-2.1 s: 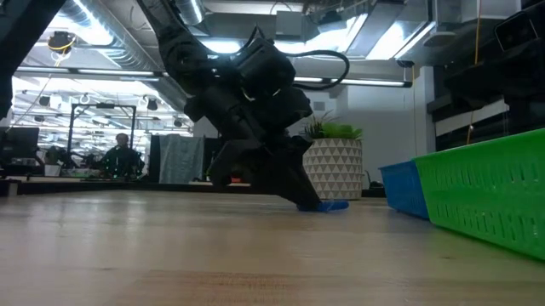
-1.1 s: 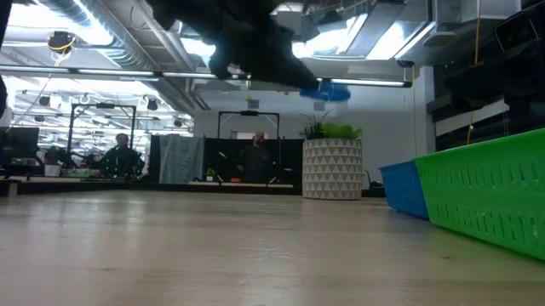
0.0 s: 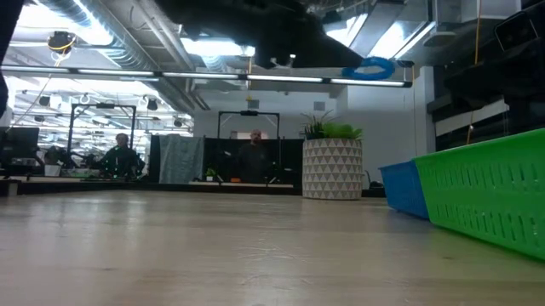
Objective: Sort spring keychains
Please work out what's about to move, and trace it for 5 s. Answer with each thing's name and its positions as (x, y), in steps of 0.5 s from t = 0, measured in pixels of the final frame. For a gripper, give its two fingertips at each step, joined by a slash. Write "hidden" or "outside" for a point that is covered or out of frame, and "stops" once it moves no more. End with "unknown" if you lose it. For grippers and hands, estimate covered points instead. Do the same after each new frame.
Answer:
blue spring keychain: (369, 69) (399, 81) (428, 94) (433, 108) (432, 124) (431, 139) hidden hidden hidden hidden hidden
left gripper: (361, 65)/(364, 60) (391, 76)/(393, 71) (421, 87)/(422, 82) (426, 102)/(428, 97) (426, 117)/(428, 113) (426, 133)/(428, 129) (418, 126)/(420, 120) (409, 113)/(412, 106) (400, 100)/(403, 91) (329, 52)/(329, 44) (258, 79)/(260, 73)

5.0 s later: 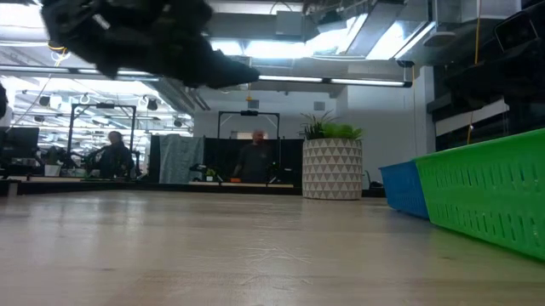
left gripper: (258, 79)/(260, 73) (196, 83)/(196, 79) (176, 91)/(176, 88) (156, 100)/(156, 96) (147, 104)/(147, 101) (145, 106)/(146, 102) stops

